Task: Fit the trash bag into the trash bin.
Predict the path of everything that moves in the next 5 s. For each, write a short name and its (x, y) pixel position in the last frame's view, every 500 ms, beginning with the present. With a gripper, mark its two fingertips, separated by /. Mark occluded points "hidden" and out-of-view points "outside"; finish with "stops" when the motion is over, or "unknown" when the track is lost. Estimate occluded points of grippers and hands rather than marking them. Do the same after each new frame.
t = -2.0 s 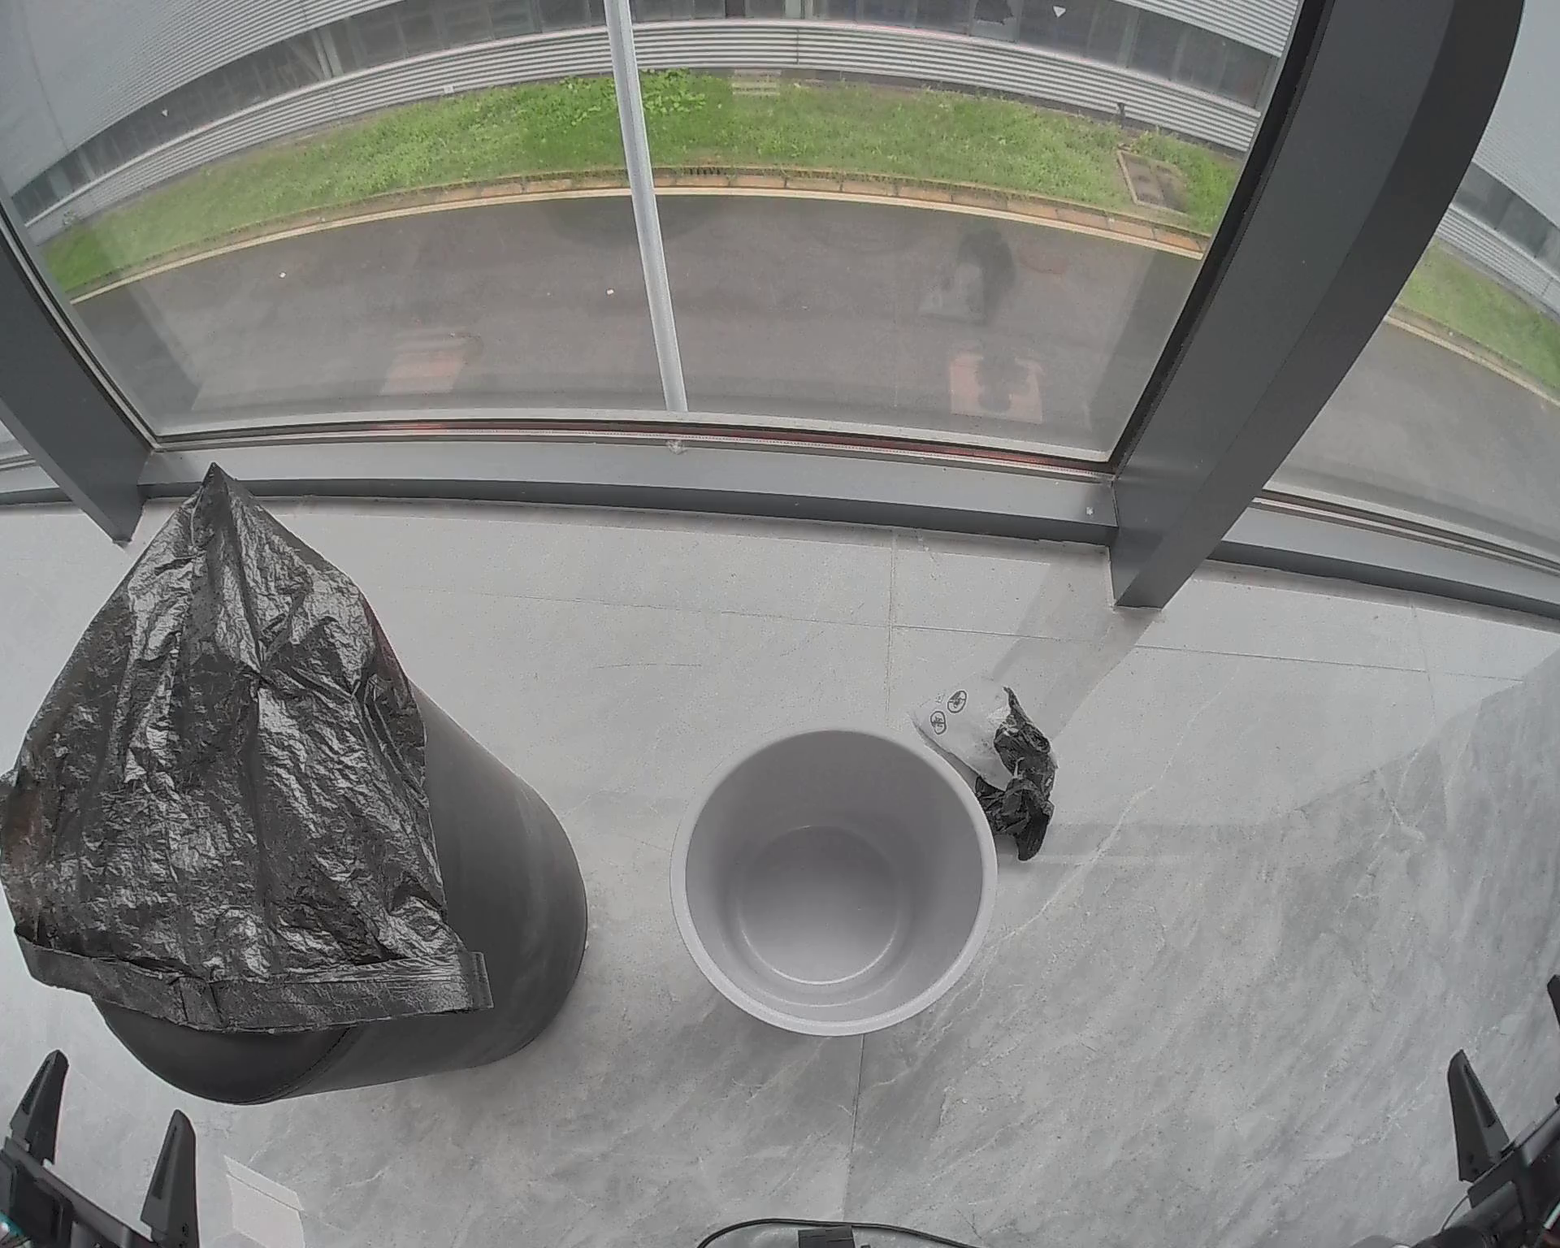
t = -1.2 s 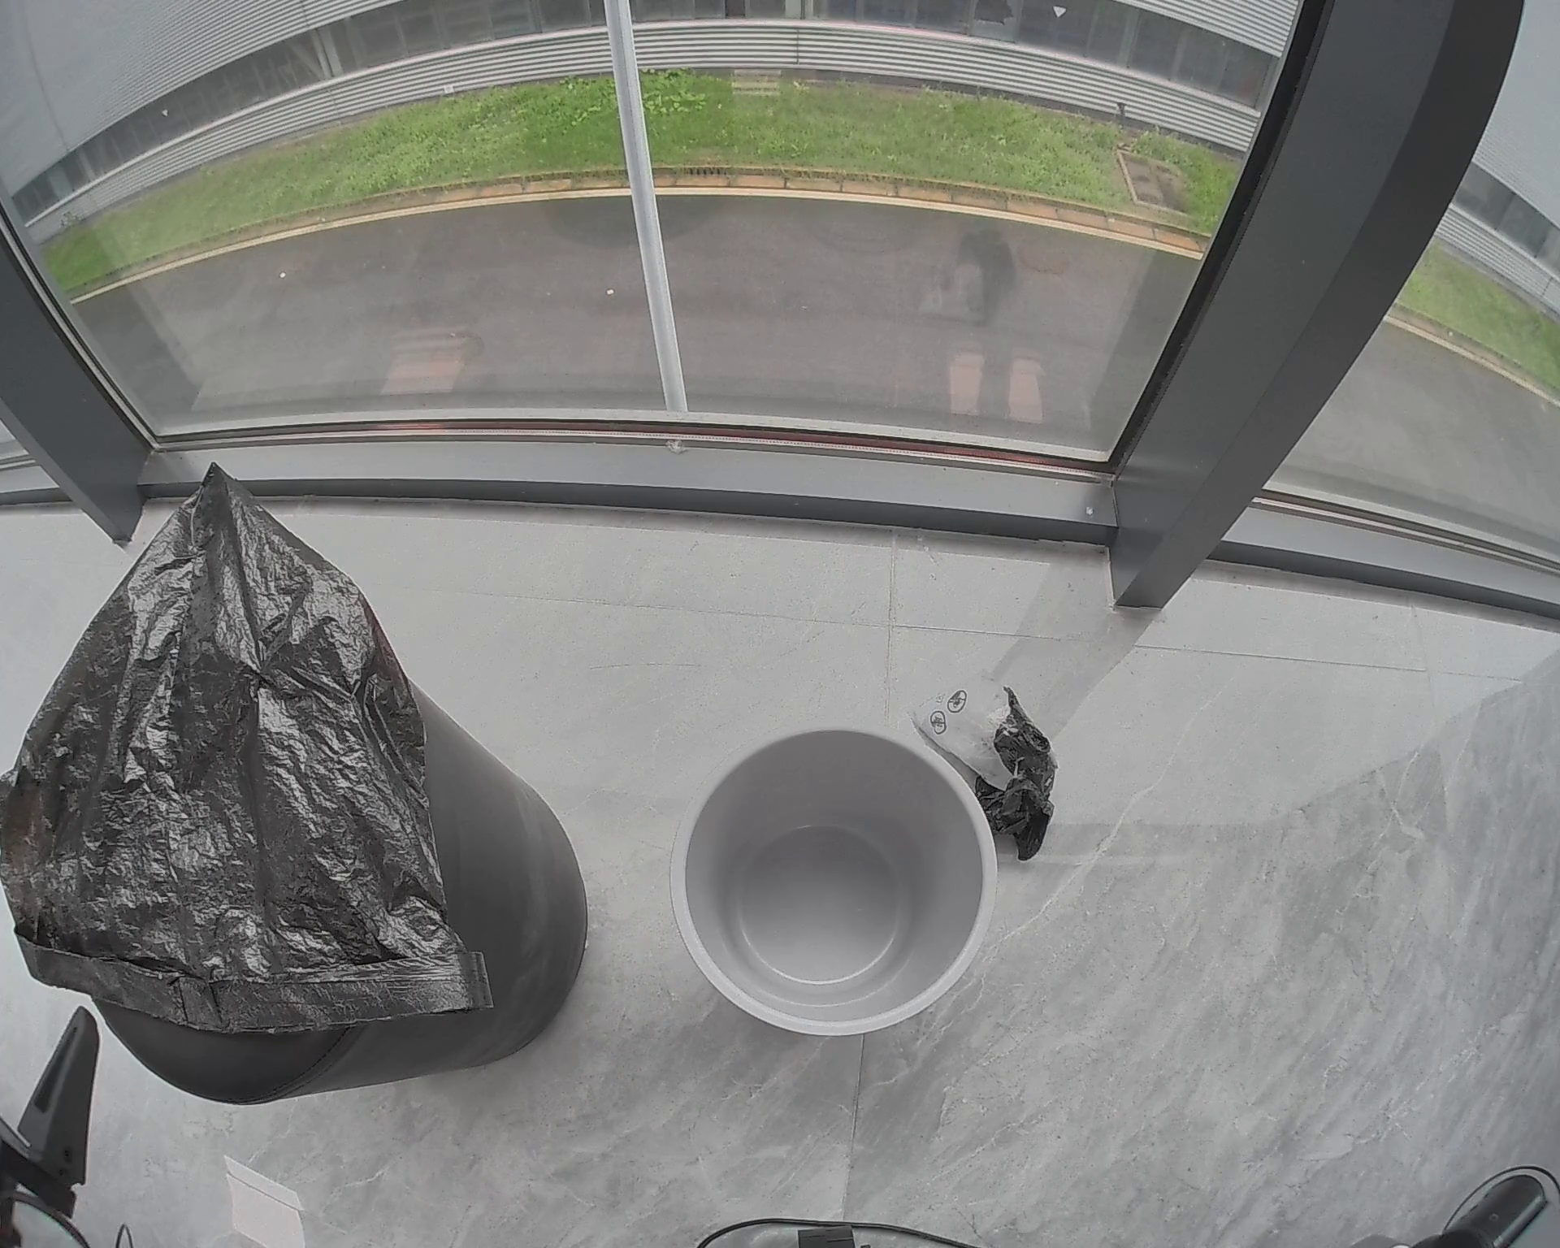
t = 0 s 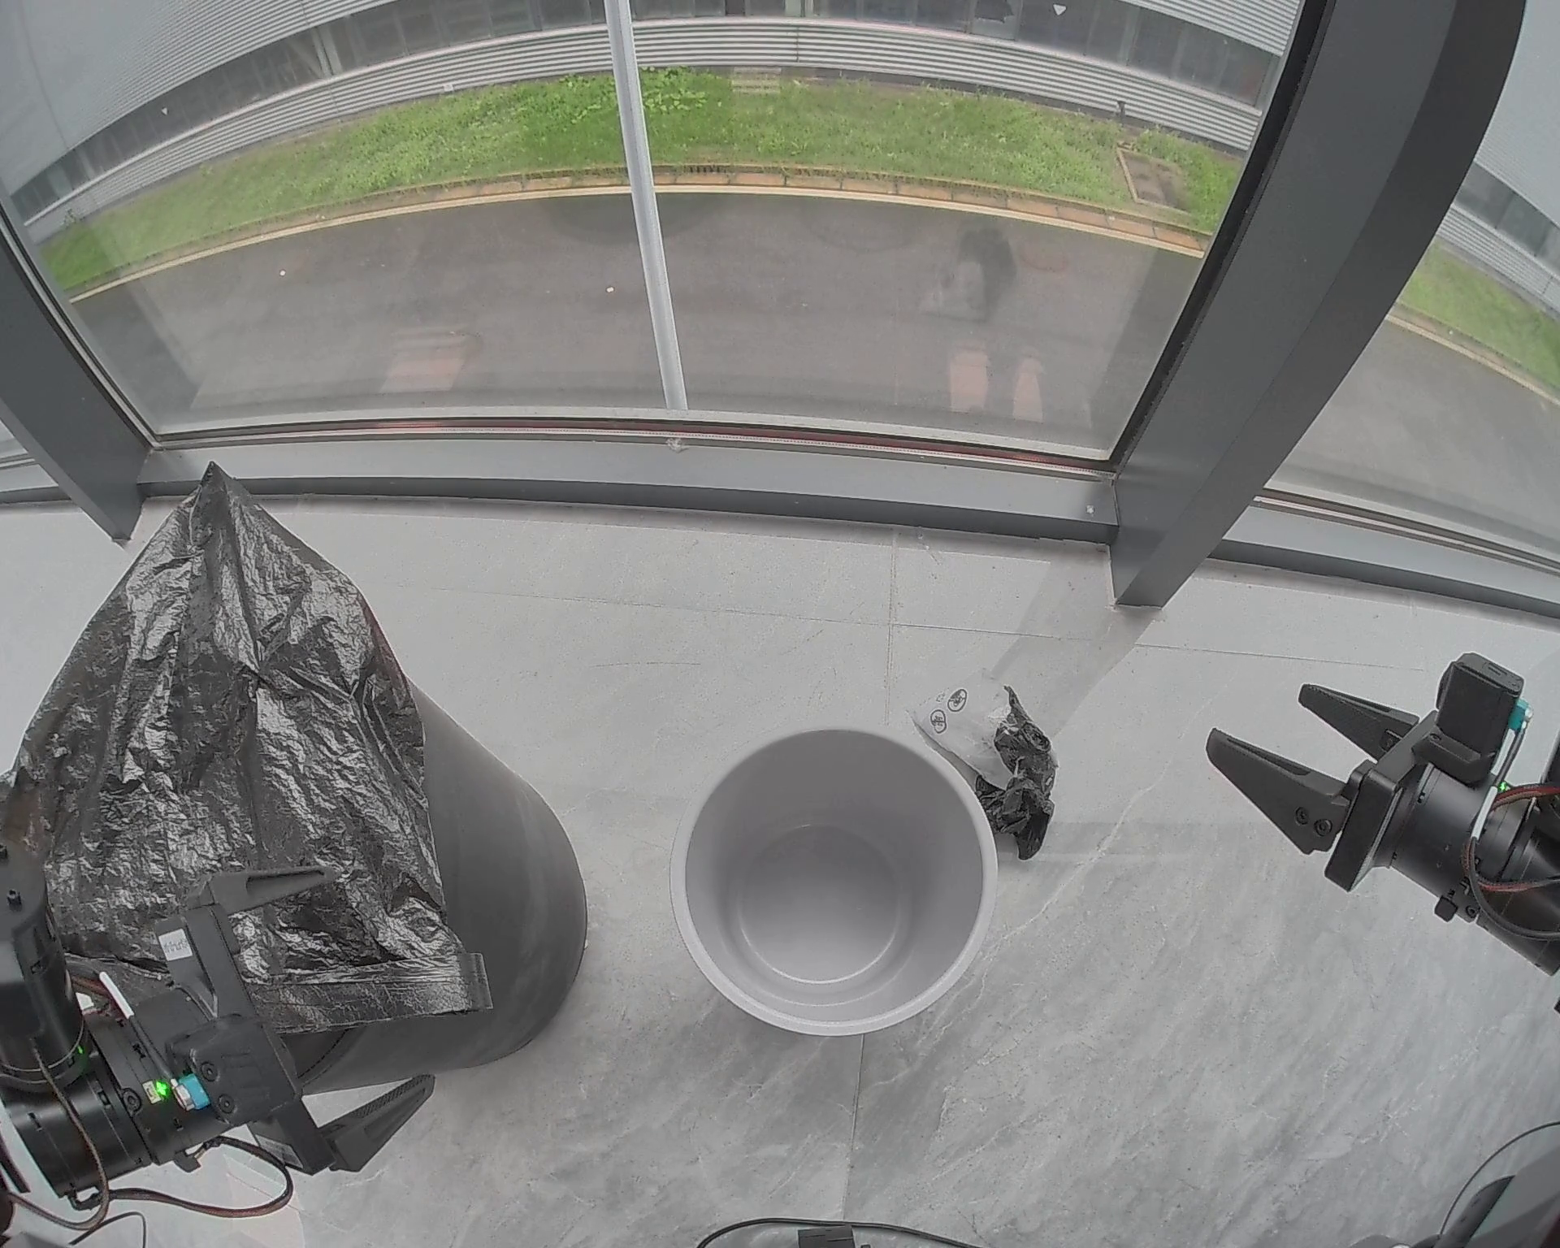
black trash bag: (234, 785) (234, 785) (234, 785) (229, 780) (224, 775) (219, 770) (257, 698) (294, 626) (397, 473) (571, 427) (696, 463)
robot's left gripper: (342, 886)/(430, 1078) (323, 884)/(418, 1065) (343, 833)/(444, 1014) (362, 832)/(459, 1013) (389, 878)/(431, 954) (393, 894)/(398, 903) (319, 623)/(326, 626) (299, 480)/(299, 472) (289, 212)/(283, 197) (565, 113)/(566, 99) (669, 114)/(671, 100)
robot's right gripper: (1221, 739)/(1307, 697) (1217, 746)/(1303, 703) (1219, 746)/(1305, 703) (1220, 744)/(1306, 701) (1222, 744)/(1308, 701) (1230, 739)/(1314, 695) (1237, 740)/(1321, 695) (1219, 781)/(1302, 723) (1146, 657)/(1252, 626) (839, 811)/(999, 724) (759, 862)/(919, 773)

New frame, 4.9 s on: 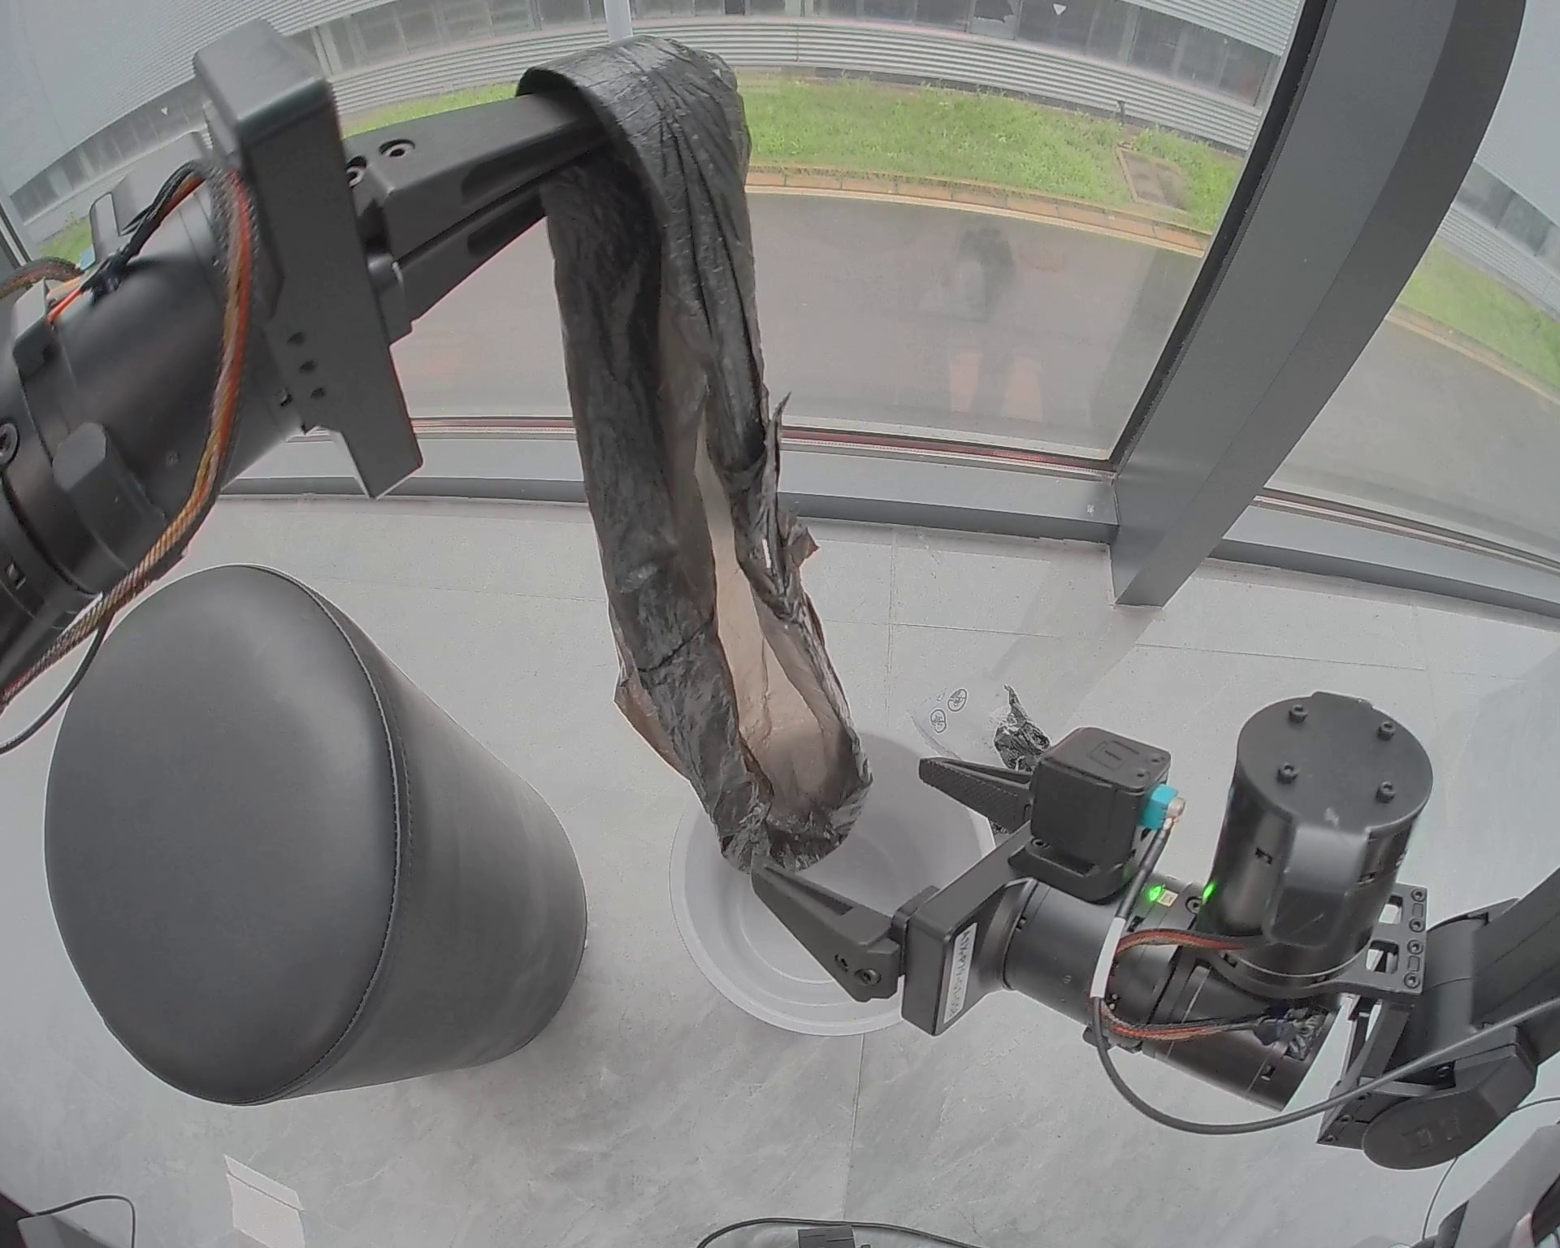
black trash bag: (692, 475) (712, 414) (729, 390) (709, 371) (690, 390) (707, 500) (774, 734) (849, 890) (854, 894) (858, 897) (842, 867)
robot's left gripper: (655, 119)/(657, 104) (711, 110)/(713, 94) (681, 79)/(682, 62) (668, 68)/(669, 50) (673, 77)/(674, 60) (661, 129)/(663, 112) (608, 405)/(610, 395) (680, 642)/(682, 636) (718, 682)/(720, 677) (706, 696)/(708, 691) (703, 720)/(706, 715)
robot's right gripper: (764, 862)/(926, 770) (747, 841)/(900, 761) (712, 802)/(862, 724) (706, 777)/(856, 701) (744, 749)/(811, 715) (816, 815)/(822, 811) (947, 1006)/(951, 1001) (1037, 1070)/(1037, 1066) (1011, 1077)/(1011, 1074) (958, 1042)/(959, 1040) (912, 963)/(914, 962)

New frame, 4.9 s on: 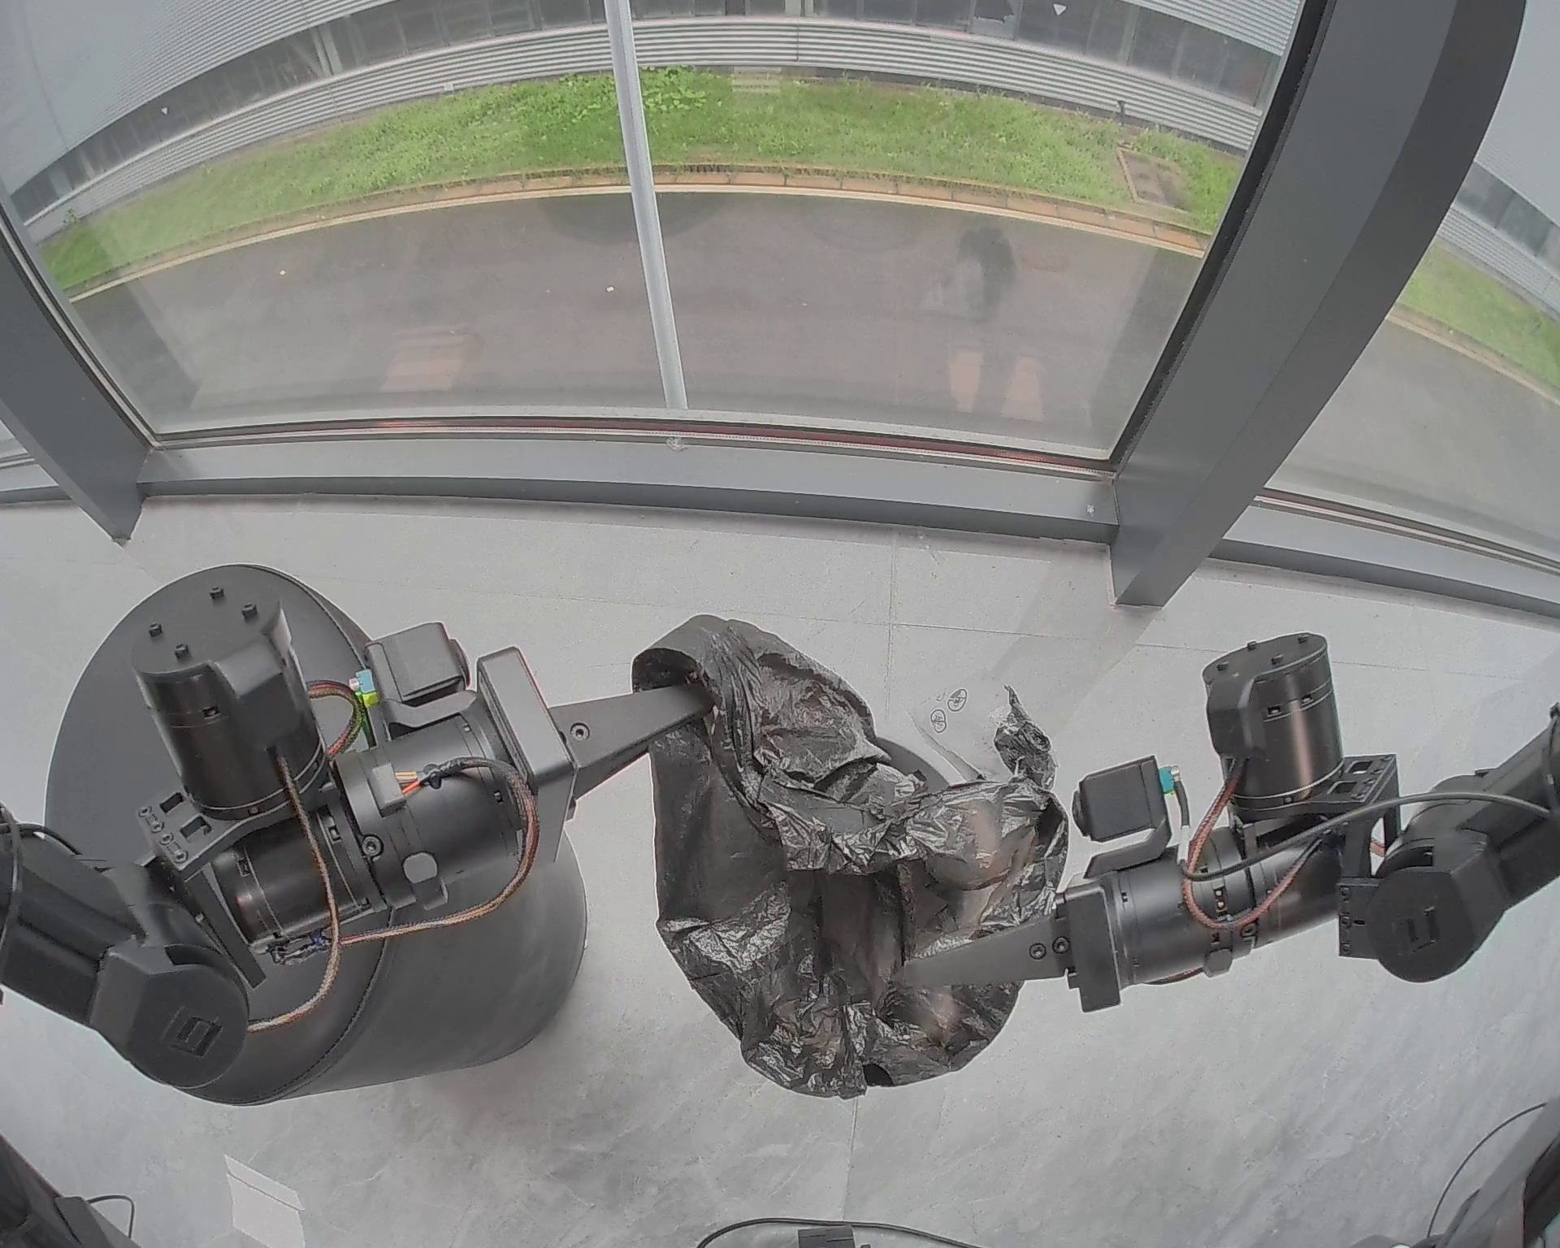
black trash bag: (843, 865) (838, 874) (835, 872) (838, 875) (844, 896) (855, 910) (859, 919) (858, 929) stops
robot's left gripper: (705, 710)/(707, 705) (704, 737)/(706, 733) (709, 760)/(711, 756) (713, 758)/(716, 754) (716, 799)/(719, 795) (710, 819)/(713, 815) (696, 855)/(699, 851) (684, 893)/(687, 891) (682, 891)/(685, 889) (688, 886)/(691, 884) (731, 889)/(735, 887)
robot's right gripper: (917, 972)/(919, 971) (919, 972)/(921, 970) (916, 937)/(919, 935) (920, 959)/(924, 958) (937, 992)/(940, 991) (946, 971)/(949, 970) (970, 969)/(973, 967) (968, 957)/(972, 955) (972, 953)/(975, 951) (945, 970)/(1018, 922) (966, 920)/(1042, 869)

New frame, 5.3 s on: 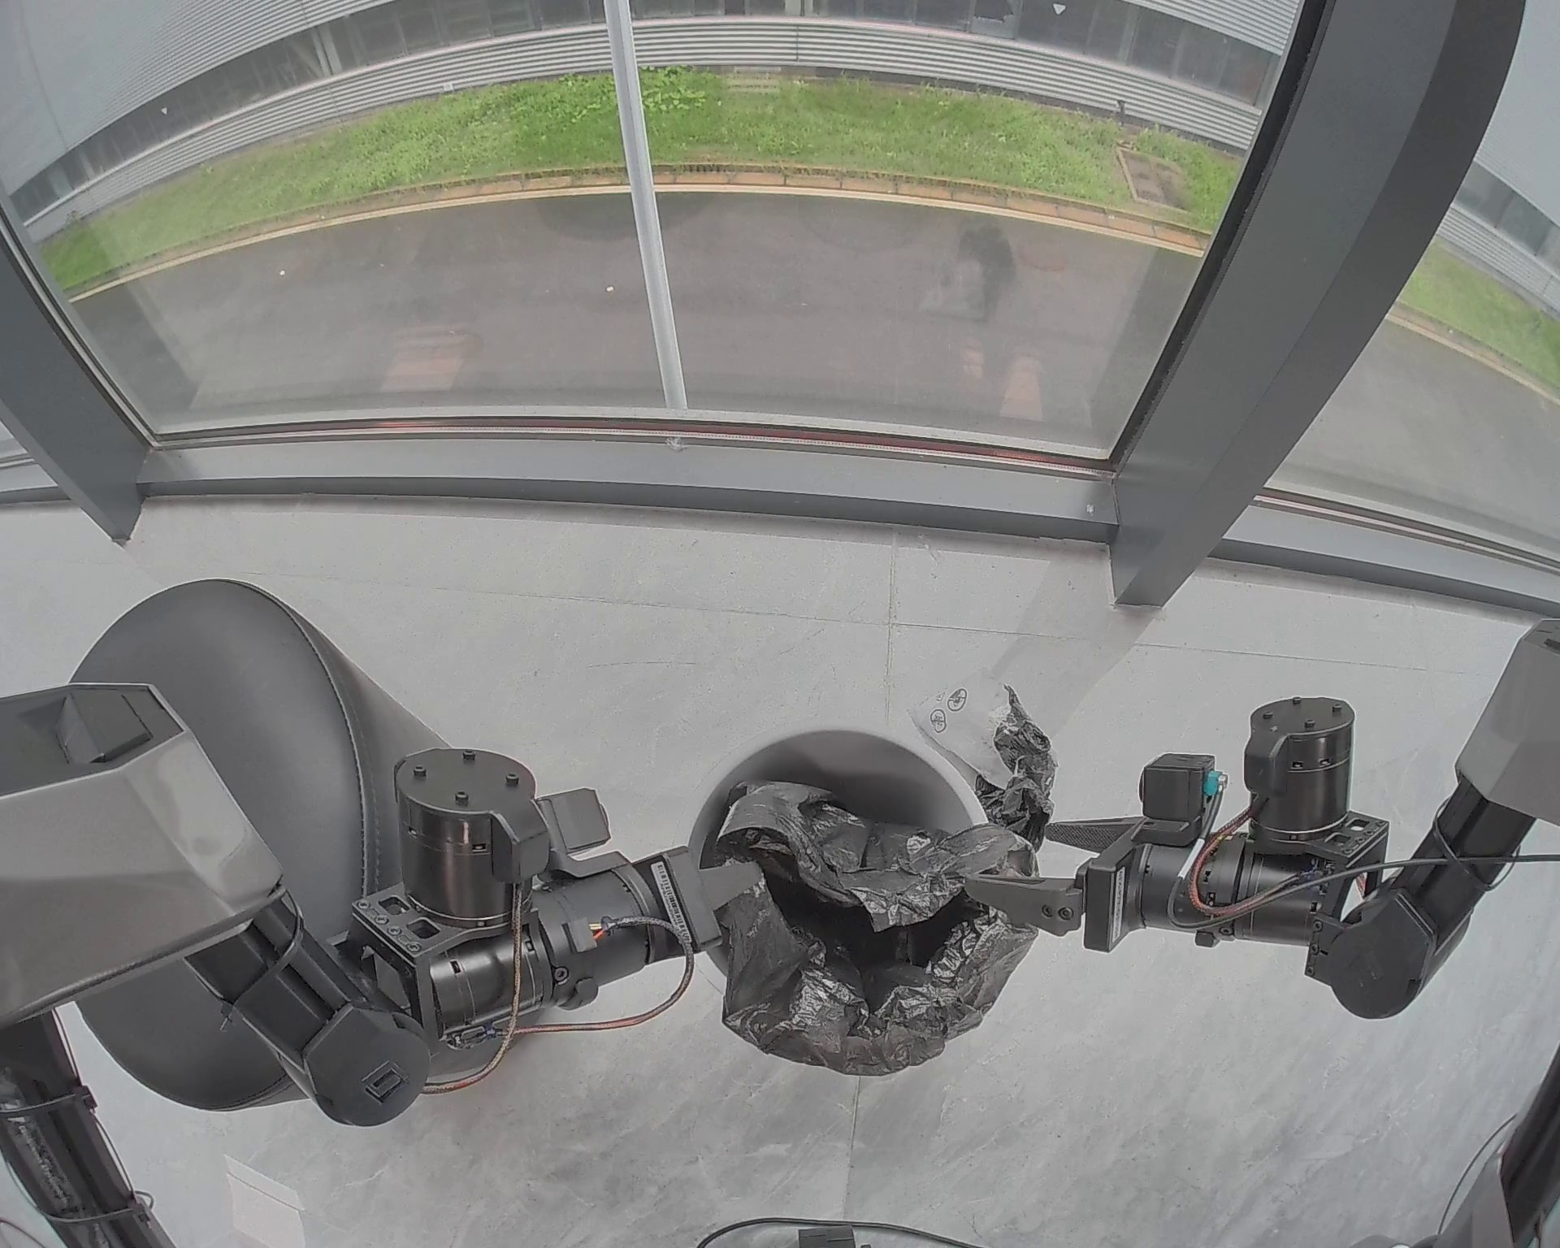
black trash bag: (870, 931) (868, 926) (858, 921) (853, 914) (855, 907) (861, 899) (859, 878) stops
robot's left gripper: (751, 885)/(756, 883) (734, 864)/(739, 863) (735, 843)/(741, 843) (739, 824)/(744, 824) (738, 822)/(744, 822) (732, 808)/(738, 808) (713, 774)/(719, 776) (698, 788)/(703, 790) (691, 785)/(697, 787) (687, 826)/(693, 828) (722, 891)/(727, 891)
robot's right gripper: (974, 883)/(1050, 834) (951, 844)/(1045, 785) (845, 883)/(946, 804) (841, 902)/(938, 820) (845, 880)/(922, 819) (903, 809)/(908, 806) (917, 761)/(922, 758) (929, 717)/(934, 713) (918, 720)/(923, 717) stops

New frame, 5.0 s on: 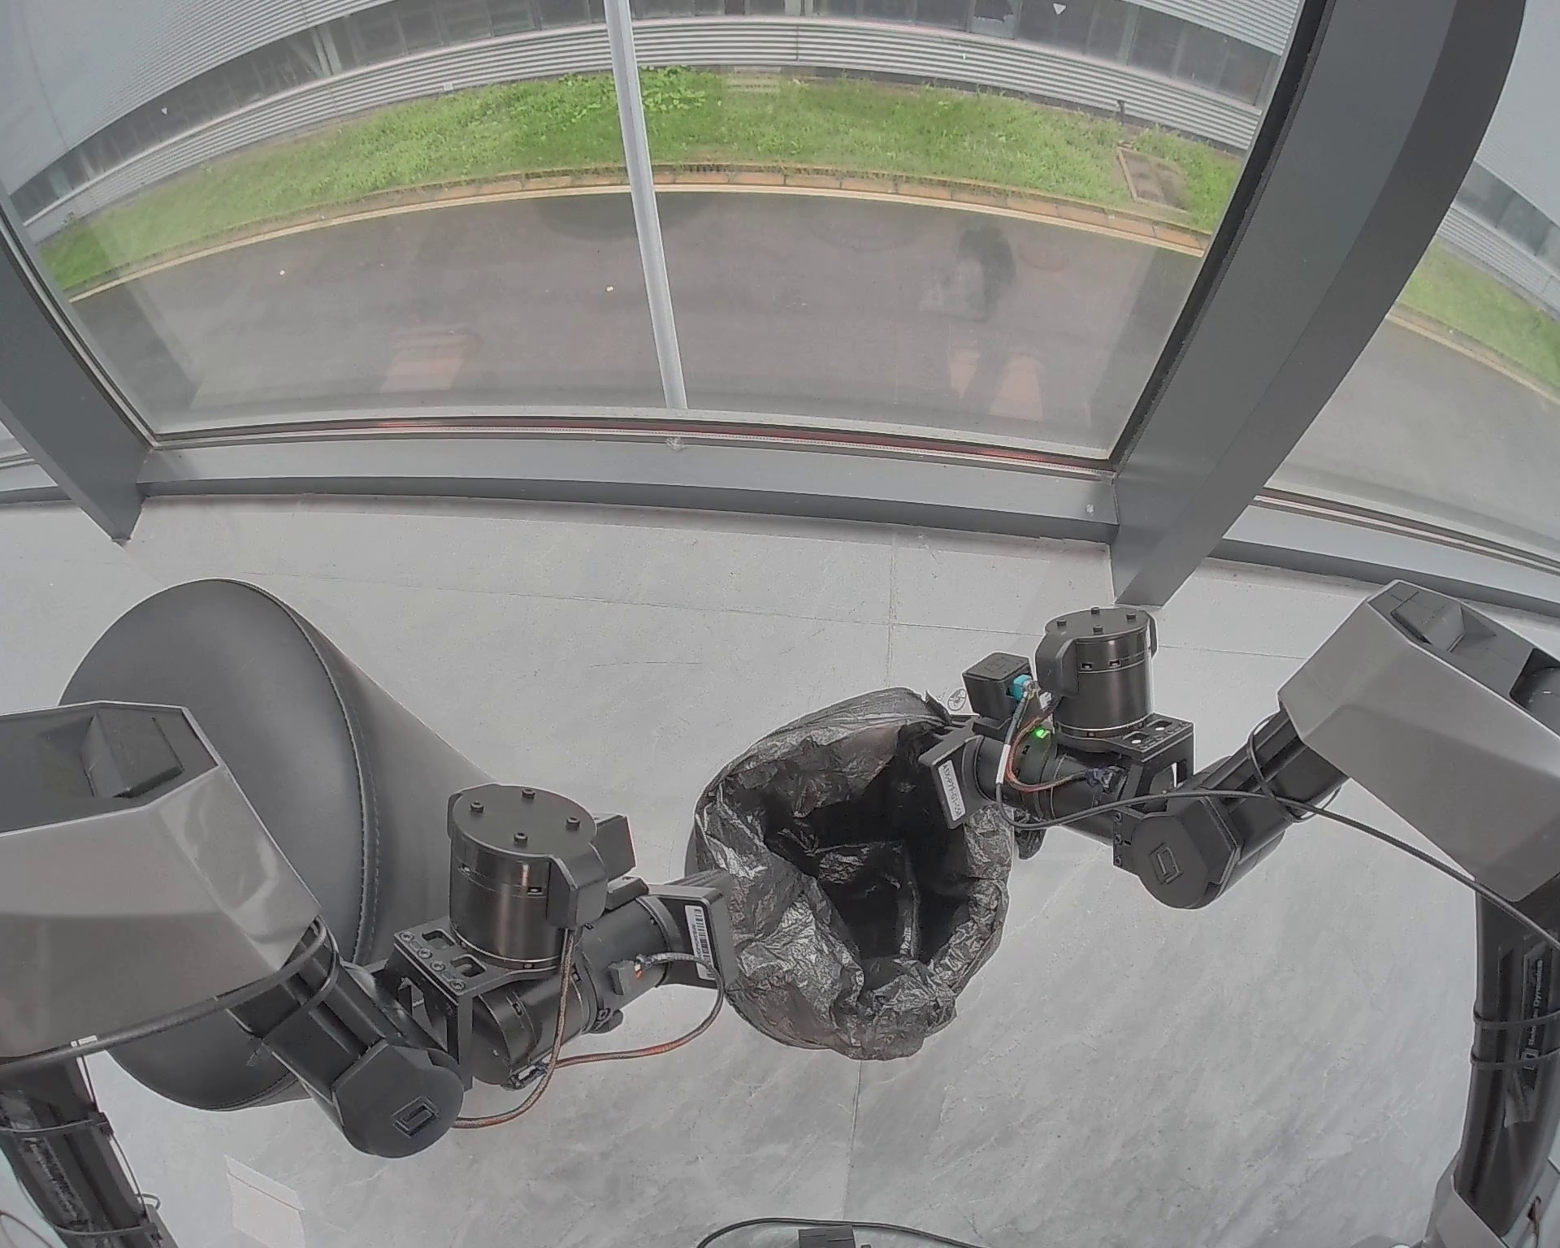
robot's left gripper: (722, 891)/(727, 891) (727, 907)/(734, 907) (650, 907)/(775, 911) (603, 868)/(731, 890) (574, 828)/(705, 854) (566, 808)/(697, 841) (555, 811)/(683, 845) (547, 813)/(674, 845) (544, 809)/(671, 839) (572, 802)/(703, 833) (582, 766)/(715, 791)
robot's right gripper: (919, 729)/(924, 726) (920, 727)/(925, 724) (922, 725)/(927, 722) (922, 726)/(927, 723) (923, 723)/(927, 720) (921, 728)/(926, 725) (921, 732)/(925, 729) (920, 735)/(925, 732) (920, 732)/(925, 729) (915, 712)/(920, 709) (891, 703)/(897, 700)

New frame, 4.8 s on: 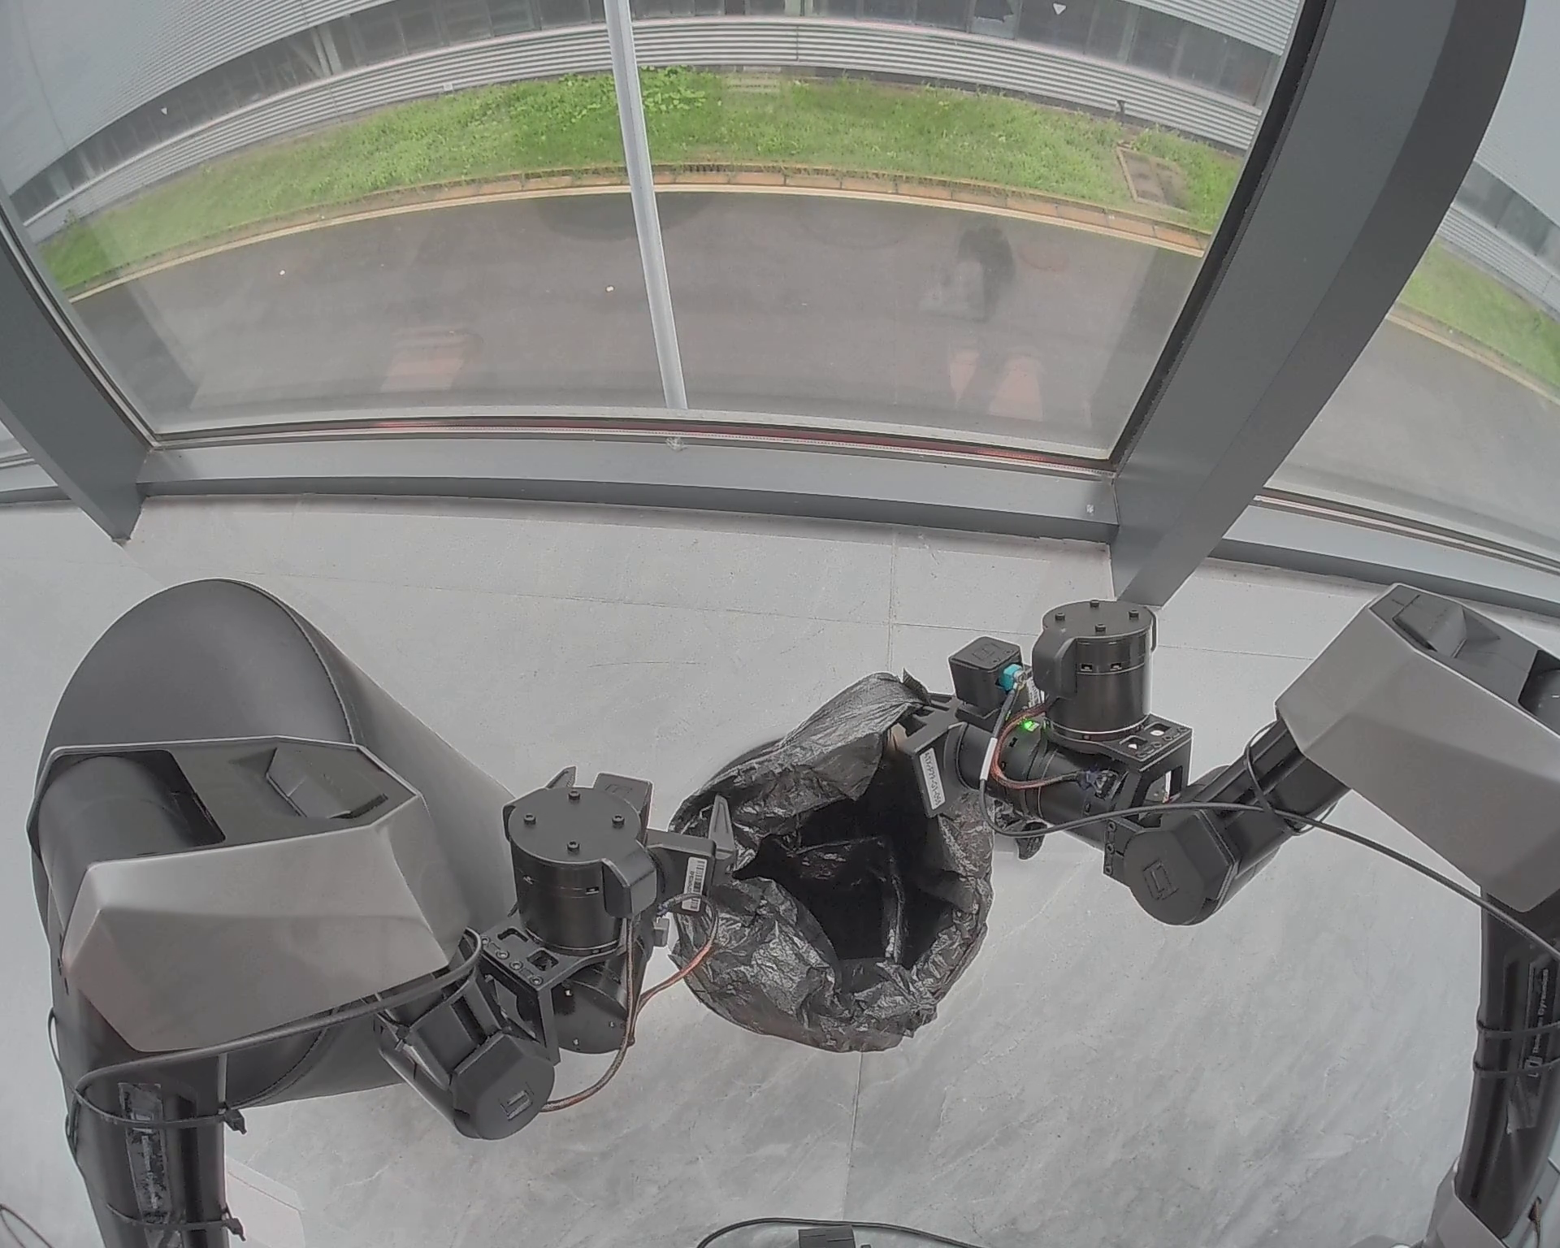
robot's left gripper: (582, 785)/(716, 813) (570, 742)/(700, 760) (556, 741)/(684, 757) (541, 743)/(667, 758) (541, 752)/(666, 768) (540, 756)/(665, 772) (535, 768)/(659, 785) (539, 769)/(663, 785) (541, 757)/(671, 772) stops
robot's right gripper: (896, 705)/(901, 702) (893, 703)/(898, 699) (902, 701)/(908, 698) (906, 712)/(911, 709) (907, 718)/(912, 714) (858, 732)/(958, 673) (898, 717)/(996, 667) (904, 726)/(1001, 675) (893, 694)/(998, 645) (917, 719)/(1016, 675) (908, 748)/(1008, 705)

